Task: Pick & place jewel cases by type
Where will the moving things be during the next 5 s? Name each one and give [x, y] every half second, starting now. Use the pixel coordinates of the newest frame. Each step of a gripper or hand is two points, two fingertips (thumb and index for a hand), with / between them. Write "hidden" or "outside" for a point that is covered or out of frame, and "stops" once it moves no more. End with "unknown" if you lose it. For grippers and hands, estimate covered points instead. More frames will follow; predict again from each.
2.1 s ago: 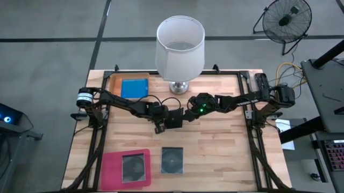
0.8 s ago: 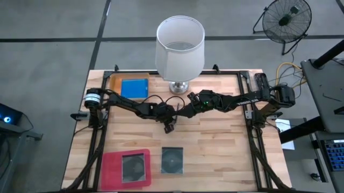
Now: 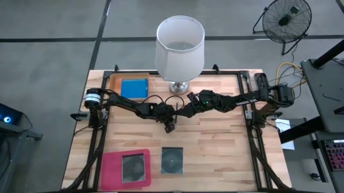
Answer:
robot's left gripper: [173, 120]/[173, 120] [173, 120]/[173, 120] [172, 119]/[172, 119] [172, 119]/[172, 119] [172, 119]/[172, 119] [172, 119]/[172, 119] [172, 118]/[172, 118] [172, 118]/[172, 118] [171, 118]/[171, 118] [167, 118]/[167, 118] [158, 114]/[158, 114]
robot's right gripper: [174, 115]/[177, 114] [174, 115]/[177, 114] [173, 115]/[176, 113] [174, 114]/[176, 112] [174, 115]/[176, 113] [173, 115]/[175, 113] [173, 114]/[175, 113] [174, 114]/[176, 112] [176, 114]/[177, 112] [184, 112]/[186, 109] [183, 108]/[187, 106]

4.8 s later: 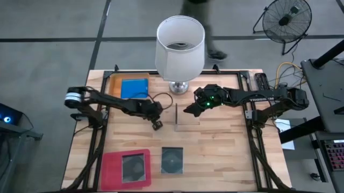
robot's left gripper: [159, 117]/[159, 117] [154, 106]/[154, 106] [148, 101]/[148, 101] stops
robot's right gripper: [184, 111]/[186, 108] [189, 103]/[194, 100] [187, 107]/[192, 105] [178, 111]/[184, 109] [176, 113]/[181, 110] [176, 112]/[182, 110] [173, 111]/[179, 109] [174, 112]/[180, 110] [174, 114]/[179, 112] [174, 114]/[179, 113] [176, 114]/[177, 114]

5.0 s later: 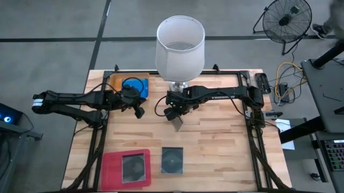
black CD jewel case: [176, 118] [172, 127] [166, 138] [152, 153] [141, 160] [138, 161] [136, 161] [136, 163] [137, 163] [149, 147] [163, 128]
robot's left gripper: [146, 100]/[146, 100] [146, 100]/[146, 100] [143, 100]/[143, 100] [127, 100]/[127, 100] [126, 100]/[126, 100] [127, 100]/[127, 100] [128, 101]/[128, 101] [128, 101]/[128, 101] [128, 101]/[128, 101] [130, 102]/[130, 102] [140, 102]/[140, 105]
robot's right gripper: [176, 114]/[177, 114] [173, 113]/[173, 113] [172, 135]/[173, 134] [157, 145]/[157, 145] [143, 150]/[143, 149] [140, 149]/[140, 148] [139, 151]/[139, 150] [140, 154]/[140, 153] [140, 154]/[140, 153] [152, 141]/[152, 141] [171, 118]/[171, 117]

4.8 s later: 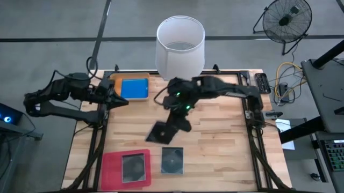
black CD jewel case: [162, 133] [166, 122] [167, 113] [162, 110] [162, 108] [162, 104] [162, 104] [162, 105] [150, 109] [134, 118] [122, 136]
robot's left gripper: [135, 105]/[135, 106] [144, 99]/[144, 107] [154, 103]/[153, 112] [156, 100]/[156, 109] [157, 102]/[157, 108] [158, 103]/[158, 105] [158, 104]/[158, 105] [158, 105]/[158, 105] [152, 107]/[152, 107] [129, 116]/[129, 116] [118, 135]/[118, 135]
robot's right gripper: [167, 127]/[167, 126] [175, 113]/[175, 112] [175, 108]/[175, 107] [170, 106]/[170, 105] [170, 103]/[170, 102] [172, 100]/[171, 99] [172, 100]/[171, 99] [172, 101]/[172, 97] [185, 91]/[184, 84] [198, 92]/[198, 87] [196, 93]/[196, 89]

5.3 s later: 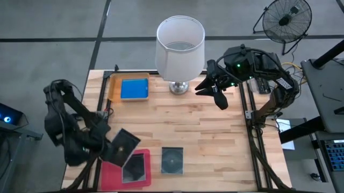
black CD jewel case: [121, 148] [125, 160] [129, 166] [132, 165] [133, 167] [132, 170] [131, 171] stops
robot's left gripper: [118, 149]/[118, 149] [125, 166]/[125, 166] [126, 168]/[126, 168] [131, 168]/[131, 168] [131, 169]/[131, 169] [126, 172]/[128, 173] [122, 171]/[126, 173] [116, 172]/[121, 175] [136, 167]/[139, 169] [155, 152]/[155, 152] [161, 145]/[161, 145]
robot's right gripper: [196, 94]/[196, 90] [196, 93]/[196, 91] [196, 93]/[196, 91] [196, 93]/[195, 90] [194, 91]/[194, 89] [194, 91]/[194, 89] [194, 91]/[194, 89] [194, 92]/[194, 89] [195, 92]/[195, 90] [204, 109]/[204, 107] [202, 130]/[202, 130]

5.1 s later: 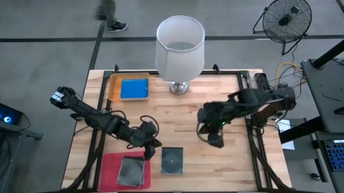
black CD jewel case: [172, 160] [172, 160] [172, 160] [172, 160] [172, 160] [174, 153] [175, 139] [175, 135] stops
black tool kit with clear lid: [262, 83] [262, 83] [262, 83] [262, 82] [262, 74] [243, 48] [176, 12] hidden hidden hidden hidden
hand on the left: outside outside [250, 43]/[247, 47] [264, 62]/[260, 64] [263, 63]/[257, 66] [239, 41]/[235, 43] [176, 5]/[171, 8] outside outside outside outside
hand on the right: outside outside outside [293, 6]/[296, 8] [305, 19]/[307, 23] [273, 16]/[274, 21] [196, 3]/[197, 7] outside outside outside outside
robot's left gripper: [161, 145]/[161, 145] [166, 150]/[166, 150] [170, 161]/[170, 161] [171, 161]/[171, 161] [171, 158]/[171, 158] [173, 150]/[173, 150] [174, 134]/[174, 134] [175, 128]/[175, 128] [157, 129]/[157, 129] [154, 133]/[154, 133] [156, 133]/[156, 133]
robot's right gripper: [200, 133]/[200, 133] [192, 144]/[192, 144] [196, 141]/[196, 141] [195, 140]/[195, 140] [195, 140]/[195, 140] [194, 139]/[194, 139] [194, 138]/[194, 138] [195, 137]/[195, 137] [197, 135]/[197, 135] [199, 133]/[199, 133] [197, 135]/[198, 134]

